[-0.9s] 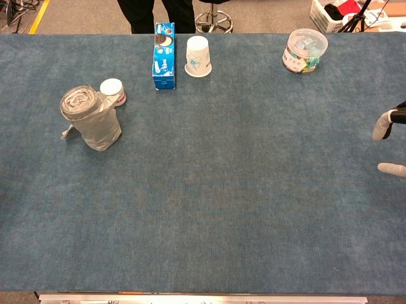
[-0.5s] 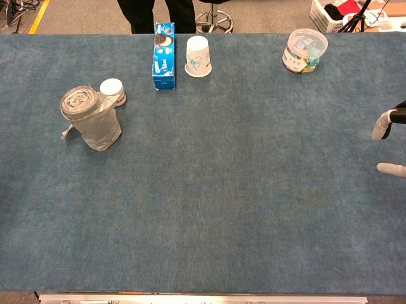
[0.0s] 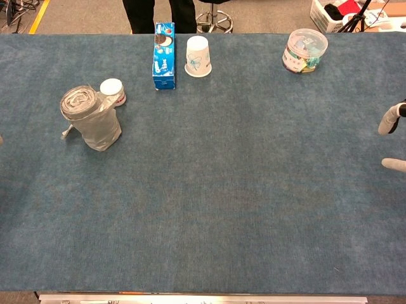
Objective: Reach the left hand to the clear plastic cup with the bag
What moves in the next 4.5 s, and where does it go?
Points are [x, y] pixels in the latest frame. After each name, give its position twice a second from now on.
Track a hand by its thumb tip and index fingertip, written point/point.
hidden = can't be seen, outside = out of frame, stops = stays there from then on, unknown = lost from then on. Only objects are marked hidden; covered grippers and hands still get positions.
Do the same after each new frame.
left robot hand: [0, 182]/[2, 141] [7, 163]/[20, 123] [28, 154]/[47, 107] [36, 154]/[58, 100] [47, 153]/[71, 97] [58, 155]/[84, 100] [62, 161]/[89, 106] [67, 157]/[94, 103] [64, 160]/[94, 106] [63, 160]/[93, 106]

